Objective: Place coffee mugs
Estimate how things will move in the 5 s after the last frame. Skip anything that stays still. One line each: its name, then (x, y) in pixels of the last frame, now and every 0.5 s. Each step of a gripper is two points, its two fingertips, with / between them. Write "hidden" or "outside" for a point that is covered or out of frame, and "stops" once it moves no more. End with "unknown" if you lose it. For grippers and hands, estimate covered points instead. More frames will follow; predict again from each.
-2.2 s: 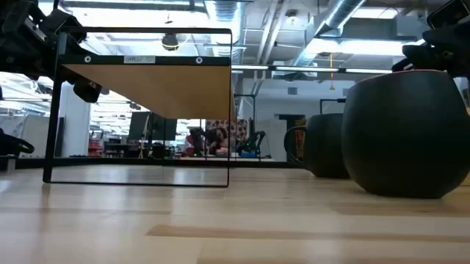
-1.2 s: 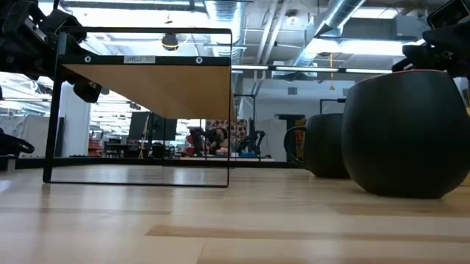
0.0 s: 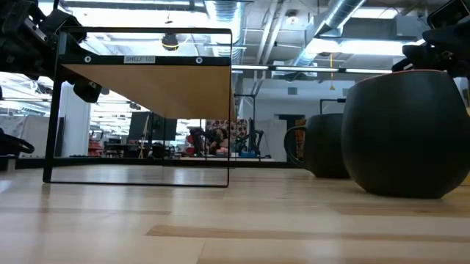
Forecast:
black mug with round handle: (331, 145) (331, 145) (331, 145) (331, 145) (331, 145) (331, 145) (331, 145) (332, 145) (333, 144) (285, 26) (219, 63)
robot's right gripper: (423, 41)/(403, 54) (423, 41)/(403, 54) (423, 40)/(403, 54) (423, 41)/(402, 54) outside outside (334, 65)/(338, 74) (332, 117)/(334, 125) (332, 137)/(332, 139) (283, 6)/(283, 8) (214, 52)/(215, 53)

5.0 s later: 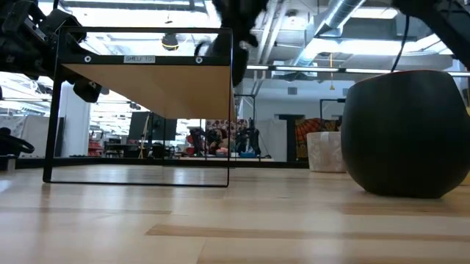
black mug with round handle: (219, 63) (216, 82) (209, 84) (209, 85) (209, 85) (209, 85) (208, 85) (207, 85) hidden hidden hidden
robot's right gripper: (214, 52)/(215, 53) (213, 69)/(214, 70) (203, 61)/(210, 67) (201, 54)/(209, 62) (229, 28)/(233, 35) (251, 59)/(252, 61) (238, 92)/(238, 92) (232, 86)/(232, 86) (203, 79)/(203, 79) (205, 84)/(205, 84) (213, 85)/(213, 85)

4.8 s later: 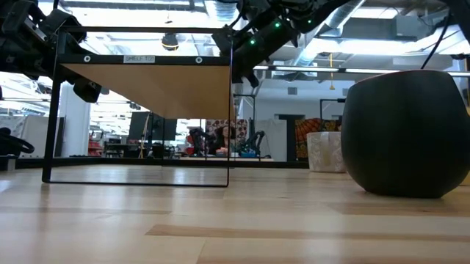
robot's left gripper: (115, 66)/(115, 66) (115, 66)/(115, 66) (118, 47)/(118, 47) (136, 11)/(136, 6) (174, 43)/(178, 33) (185, 61)/(191, 52) (181, 65)/(186, 56) (182, 73)/(187, 65) (182, 71)/(184, 68) (180, 67)/(180, 67) (177, 76)/(178, 76)
robot's right gripper: (208, 85)/(208, 85) (239, 72)/(239, 72) (282, 38)/(282, 39) (285, 28)/(285, 28) stops

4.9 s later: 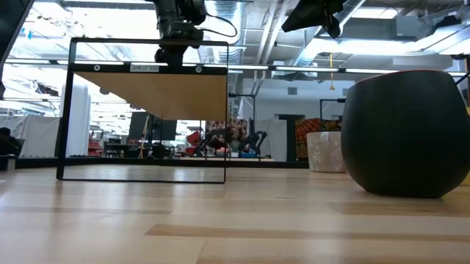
white patterned mug: (329, 152) (329, 152) (329, 152) (329, 152) (329, 152) (329, 152) (329, 152) (323, 148) (317, 144) (243, 45) (217, 59)
robot's left gripper: (178, 74)/(178, 74) (178, 76)/(179, 75) (180, 73)/(182, 70) (189, 51)/(193, 45) outside outside outside outside outside outside outside
robot's right gripper: (283, 29)/(283, 30) (283, 29)/(283, 30) (283, 29)/(283, 30) (283, 29)/(283, 30) (287, 20)/(287, 21) (315, 62)/(325, 68) (315, 102)/(329, 107) (305, 139)/(319, 141) (301, 124)/(302, 124) (240, 18)/(241, 19) (212, 36)/(212, 38)

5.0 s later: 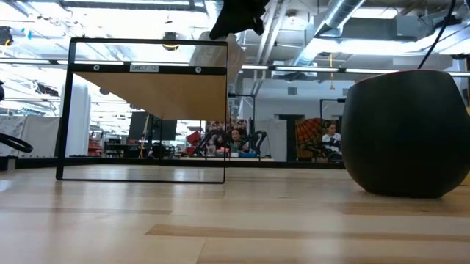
white patterned mug: (217, 59) (215, 59) (213, 60) (211, 62) (209, 64) (209, 65) (207, 74) hidden hidden hidden hidden
robot's right gripper: (212, 36)/(212, 38) (210, 35)/(211, 36) (206, 28)/(212, 36) (251, 8)/(256, 19) (259, 17)/(260, 22) (209, 47)/(209, 47) (213, 64)/(213, 64) (222, 73)/(222, 73) (219, 71)/(219, 71) (194, 73)/(194, 73) (206, 81)/(206, 81)

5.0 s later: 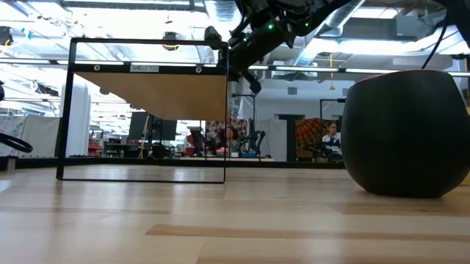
pink mug: hidden hidden hidden hidden hidden (325, 107) (266, 70) (219, 50) (213, 64) (213, 69) (214, 70)
robot's right gripper: (206, 81)/(206, 81) (220, 83)/(220, 83) (312, 60)/(312, 60) (359, 102)/(364, 105) (353, 140)/(363, 138) (332, 116)/(333, 116) (248, 10)/(249, 11) (213, 37)/(214, 38) (210, 49)/(212, 51) (197, 35)/(203, 40) (245, 9)/(249, 18)

